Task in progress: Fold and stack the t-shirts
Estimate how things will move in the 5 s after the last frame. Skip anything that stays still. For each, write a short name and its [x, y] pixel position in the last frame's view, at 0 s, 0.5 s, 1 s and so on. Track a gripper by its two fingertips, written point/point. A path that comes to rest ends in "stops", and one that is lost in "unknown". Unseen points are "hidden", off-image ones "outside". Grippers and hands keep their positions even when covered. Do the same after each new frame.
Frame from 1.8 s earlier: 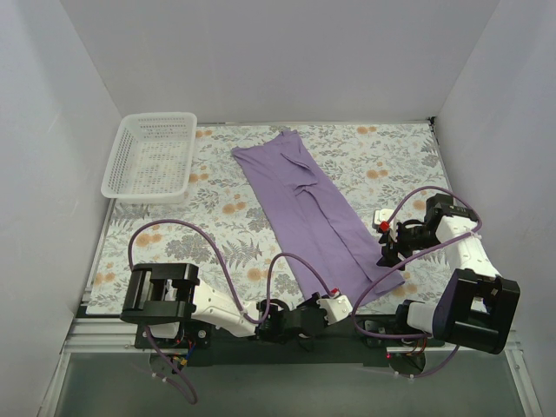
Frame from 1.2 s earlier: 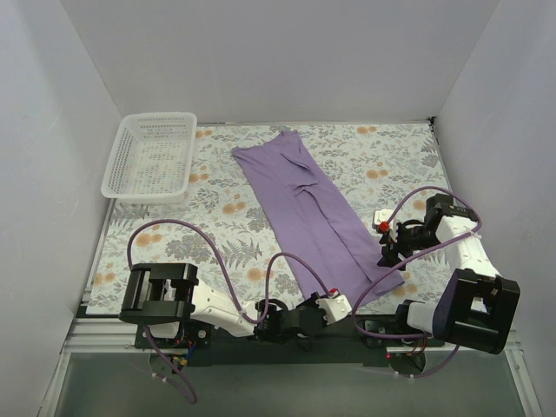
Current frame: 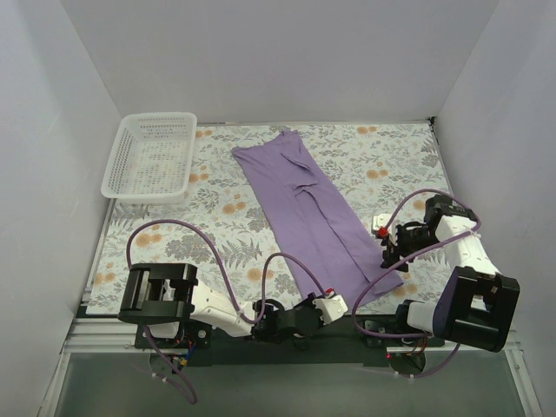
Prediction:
purple t-shirt: [315, 218] [315, 218] [314, 219] [314, 219] [314, 219] [314, 219] [313, 218] [311, 216] [309, 213] [306, 208] [302, 201]
robot's left gripper: [325, 307]/[326, 310] [324, 305]/[326, 308] [325, 305]/[326, 308] [324, 305]/[326, 308] [325, 304]/[326, 307] [324, 305]/[326, 308] [324, 305]/[326, 308] [322, 302]/[323, 305] [318, 292]/[320, 295] [309, 266]/[311, 268] [291, 225]/[293, 226]
robot's right gripper: [381, 267]/[381, 246] [387, 292]/[382, 273] [387, 296]/[384, 283] [384, 291]/[383, 287] [383, 288]/[383, 288] [383, 287]/[383, 287] [384, 282]/[384, 282] [382, 275]/[382, 275] [377, 265]/[377, 265] [360, 237]/[360, 237] [334, 200]/[334, 200]

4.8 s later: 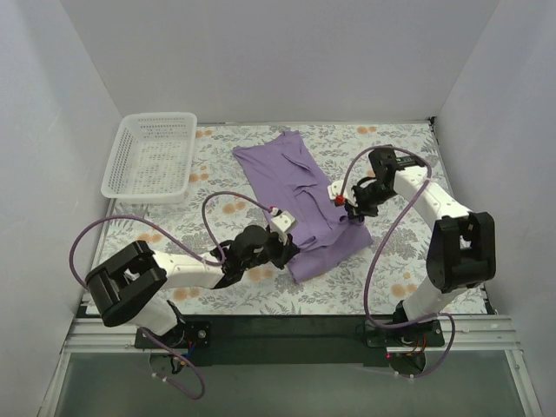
purple t-shirt: [304, 205] [299, 196] stops
robot's left gripper: [298, 248]/[300, 249] [281, 215]/[283, 216] [279, 204]/[281, 205] [277, 202]/[279, 203] [273, 193]/[279, 196] [252, 163]/[270, 169] [257, 224]/[273, 235] [271, 242]/[282, 260] [286, 235]/[293, 251] [289, 235]/[293, 244] [287, 246]/[288, 249]
robot's right gripper: [348, 218]/[348, 218] [327, 189]/[327, 189] [324, 183]/[324, 183] [323, 180]/[323, 180] [321, 176]/[322, 173] [321, 170]/[334, 150] [345, 219]/[355, 197] [355, 218]/[364, 197] [356, 221]/[364, 200] [356, 224]/[364, 203] [357, 230]/[363, 207]

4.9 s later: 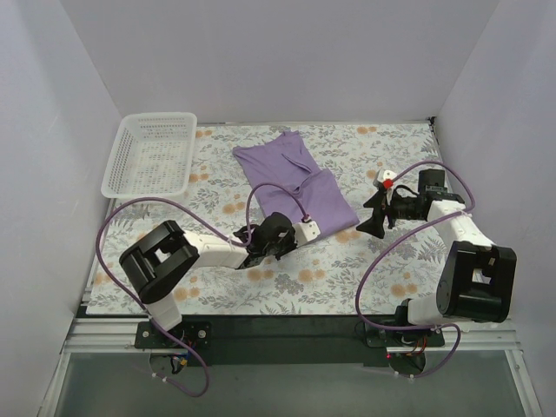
purple t-shirt: [297, 191] [294, 202] [292, 208] [289, 212] [289, 212] [290, 217] [299, 234] [299, 232] [296, 227] [294, 221] [293, 210]
robot's left gripper: [290, 241]/[291, 243] [283, 258]/[283, 260] [280, 266]/[281, 269] [278, 270]/[279, 272] [278, 270]/[279, 272] [281, 275]/[281, 277] [286, 291]/[286, 294] [283, 286]/[283, 289] [284, 274]/[285, 277] [278, 256]/[279, 259] [261, 195]/[262, 197]
robot's right gripper: [356, 227]/[363, 206] [353, 241]/[355, 217] [347, 248]/[346, 223] [344, 255]/[335, 232] [341, 265]/[332, 247] [339, 258]/[339, 258] [350, 272]/[350, 272] [347, 264]/[347, 264] [343, 248]/[343, 248] [336, 229]/[336, 229] [309, 172]/[309, 172]

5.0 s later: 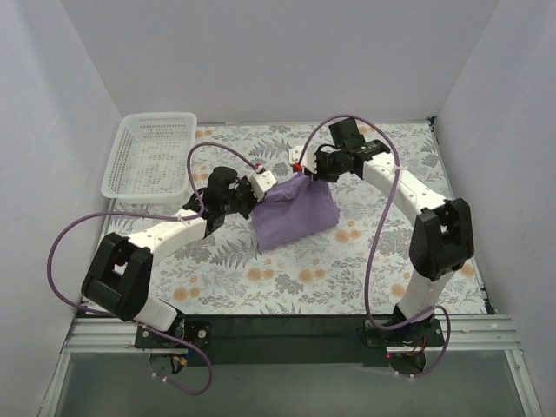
purple t-shirt: [293, 210] [291, 203] [289, 198] [288, 197] [288, 196] [293, 196] [314, 193] [371, 189] [398, 187] stops
robot's left gripper: [263, 199]/[264, 201] [258, 185]/[260, 186] [244, 163]/[260, 174] [232, 156]/[257, 163] [213, 208]/[239, 218] [212, 209]/[237, 219] [211, 209]/[237, 219] [213, 210]/[239, 220] [213, 210]/[239, 221] [212, 212]/[239, 219] [180, 208]/[209, 202]
robot's right gripper: [311, 176]/[311, 176] [301, 163]/[301, 163] [295, 160]/[306, 141] [313, 161]/[328, 150] [317, 196]/[329, 192] [321, 200]/[323, 199] [360, 193]/[360, 193] [427, 191]/[427, 191] [431, 195]/[448, 191] [407, 214]/[425, 201] [407, 200]/[440, 192]

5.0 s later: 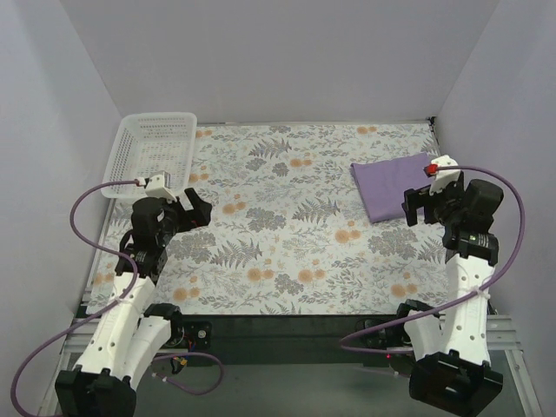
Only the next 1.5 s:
robot's right gripper: [404, 203]/[435, 191] [425, 198]/[458, 204] [428, 200]/[461, 209] [430, 198]/[463, 208]

